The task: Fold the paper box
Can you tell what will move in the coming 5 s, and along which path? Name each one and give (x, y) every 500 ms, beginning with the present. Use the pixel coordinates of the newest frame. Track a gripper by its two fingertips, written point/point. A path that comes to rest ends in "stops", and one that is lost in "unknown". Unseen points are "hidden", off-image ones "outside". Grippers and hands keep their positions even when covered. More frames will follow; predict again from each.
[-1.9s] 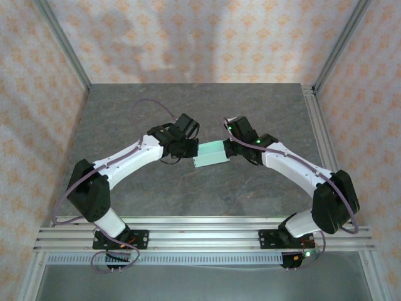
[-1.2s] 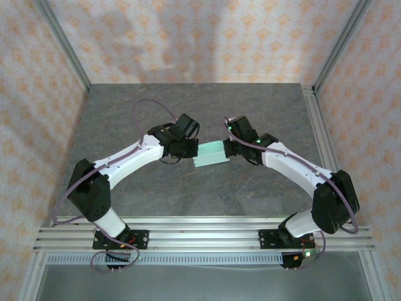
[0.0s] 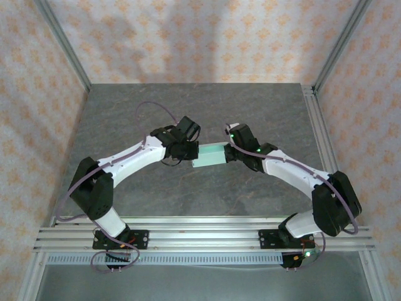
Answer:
robot's left gripper: (192, 154)/(193, 154) (183, 147)/(196, 147) (186, 148)/(196, 148) (188, 150)/(197, 149) stops
robot's right gripper: (229, 148)/(229, 148) (229, 148)/(229, 148) (229, 148)/(229, 148) (226, 149)/(233, 147) (224, 141)/(237, 140) (234, 149)/(237, 149) (228, 139)/(237, 140) (229, 144)/(229, 144) (229, 145)/(229, 145) (228, 141)/(236, 142) (222, 145)/(231, 146)

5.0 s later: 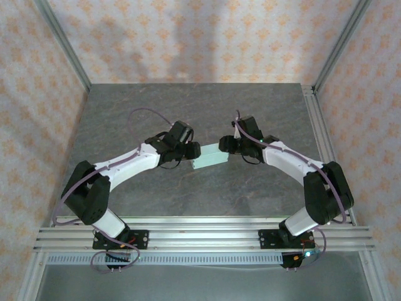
robot's left gripper: (188, 152)/(197, 151) (181, 155)/(194, 154) (181, 167)/(188, 166) (182, 156)/(192, 154) (188, 154)/(194, 153) (192, 154)/(195, 153) (191, 150)/(195, 150) (184, 155)/(194, 154) (183, 154)/(197, 154) (187, 132)/(204, 143) (192, 139)/(203, 157)
robot's right gripper: (222, 145)/(231, 146) (222, 144)/(229, 145) (222, 144)/(229, 145) (222, 144)/(229, 145) (222, 145)/(230, 145) (223, 143)/(229, 144) (227, 142)/(229, 142) (226, 143)/(228, 143) (225, 143)/(229, 143) (222, 139)/(237, 141) (225, 136)/(241, 139)

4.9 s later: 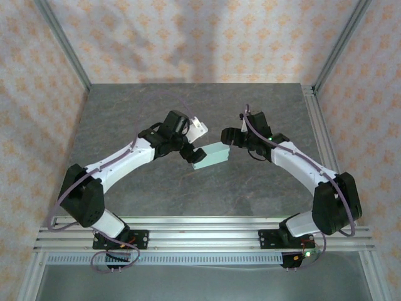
mint green paper box: (210, 155) (210, 155) (208, 153) (203, 148) (203, 147) (206, 147) (200, 145) (200, 150) stops
robot's left gripper: (191, 136)/(204, 153) (196, 147)/(203, 163) (194, 151)/(199, 162) (187, 141)/(192, 157) (192, 150)/(200, 167) (192, 151)/(199, 163) (183, 144)/(188, 154) (185, 149)/(192, 168) (161, 136)/(181, 148) (121, 145)/(145, 146) (120, 144)/(141, 143)
robot's right gripper: (224, 136)/(240, 138) (226, 137)/(242, 139) (226, 138)/(242, 139) (227, 141)/(244, 143) (229, 142)/(246, 144) (229, 142)/(246, 143) (229, 142)/(246, 143) (229, 143)/(245, 145) (232, 140)/(252, 142) (270, 140)/(292, 145) (273, 143)/(294, 149)

